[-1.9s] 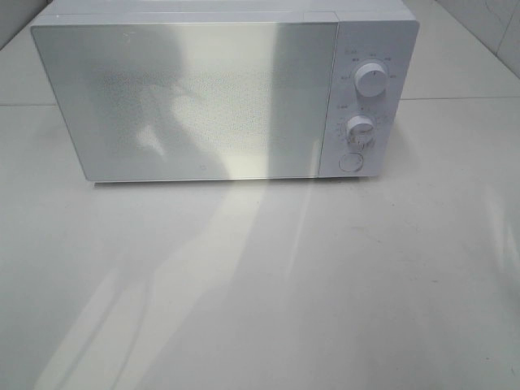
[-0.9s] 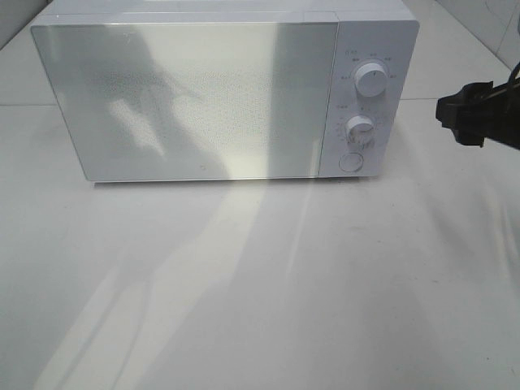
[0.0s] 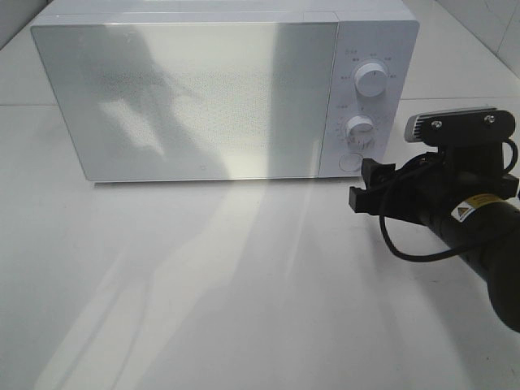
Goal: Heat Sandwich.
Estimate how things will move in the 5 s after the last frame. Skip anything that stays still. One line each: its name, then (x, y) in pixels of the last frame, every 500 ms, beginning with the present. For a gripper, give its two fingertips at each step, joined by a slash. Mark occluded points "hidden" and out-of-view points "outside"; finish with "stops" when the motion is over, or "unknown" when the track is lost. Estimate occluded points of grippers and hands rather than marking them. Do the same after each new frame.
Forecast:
white microwave door: (193, 99) (193, 99) (193, 99) (193, 99) (193, 99) (193, 99) (193, 99) (193, 99) (193, 102) (167, 147) (132, 180)
right gripper: (365, 175)/(370, 169) (353, 188)/(358, 183) (362, 176)/(364, 170) (366, 170)/(367, 164) (365, 173)/(366, 166) (364, 175)/(365, 169) (358, 173)/(359, 167) (350, 169)/(351, 163) (344, 165)/(345, 160) stops

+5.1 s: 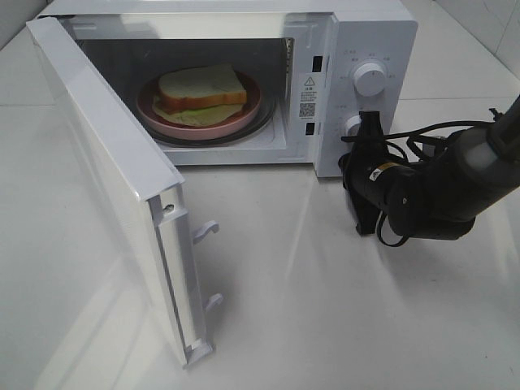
right gripper: (343, 165)/(344, 160) (354, 175)/(354, 169) (365, 184)/(365, 179) (375, 197)/(375, 193) (379, 210)/(381, 215) (380, 177)/(384, 182) (381, 164)/(386, 171) (377, 172)/(381, 178) (371, 179)/(376, 184) (366, 185)/(370, 190) (324, 181)/(328, 185)

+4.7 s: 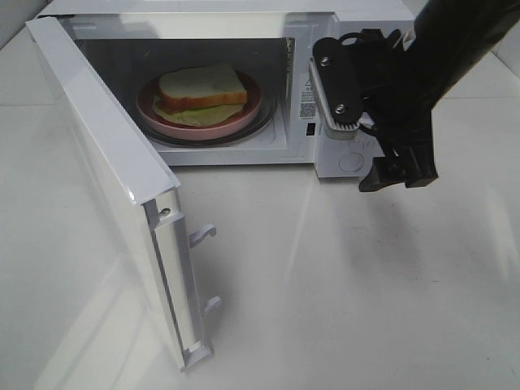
pink plate with sandwich: (199, 103) (199, 103) (199, 103) (199, 103) (199, 103) (202, 103) (212, 102) (222, 101) (219, 107) (212, 116) (220, 129)
right gripper: (359, 187)/(363, 191) (293, 177)/(297, 181) (254, 168)/(258, 175) (239, 159)/(243, 170) (235, 147)/(239, 164) (232, 137)/(236, 156) (233, 132)/(236, 146) (234, 127)/(235, 137) (239, 131)/(240, 141) (244, 138)/(242, 150) (260, 152)/(257, 164)

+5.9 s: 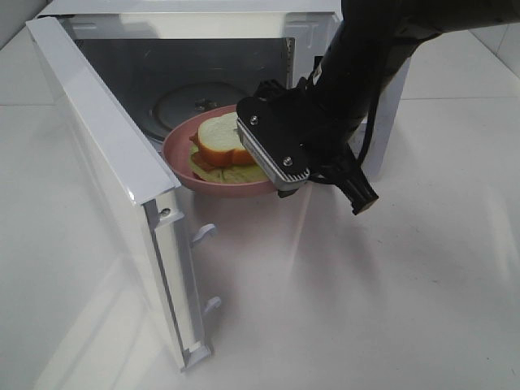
pink plate with sandwich: (233, 150) (277, 166) (317, 187) (362, 193) (420, 195) (479, 197) (513, 196) hidden (518, 203) hidden hidden
right gripper: (287, 175)/(284, 190) (334, 194)/(328, 212) (377, 221)/(371, 240) (420, 230)/(414, 252) (462, 234)/(458, 254) (503, 237)/(502, 256) outside (518, 252)/(518, 264) (518, 245)/(518, 257) (518, 238)/(518, 250) (518, 236)/(518, 248)

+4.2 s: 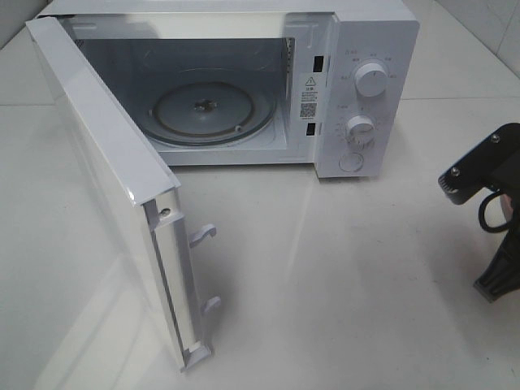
pink plate with sandwich: (518, 203) hidden hidden (518, 229) stops
right gripper: (518, 240)/(518, 253) (518, 237)/(518, 249) (518, 237)/(515, 249) (515, 240)/(507, 252) (513, 241)/(504, 253) (517, 238)/(494, 258) (518, 227)/(497, 249) (518, 219)/(508, 241) outside outside outside

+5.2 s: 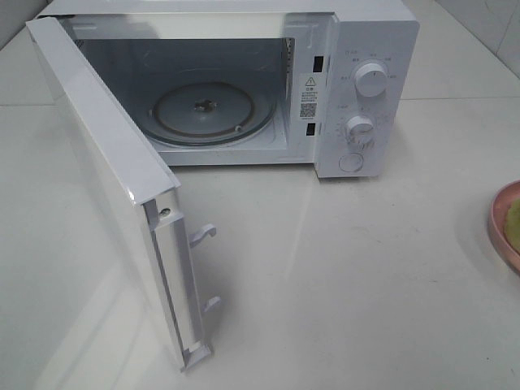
white microwave door: (122, 187) (122, 187) (122, 187) (122, 187) (122, 187) (122, 187) (122, 187) (122, 187) (122, 187) (122, 187) (162, 156)
left gripper: outside outside outside outside outside outside outside outside outside (23, 146)/(26, 154) (103, 129)/(105, 137)

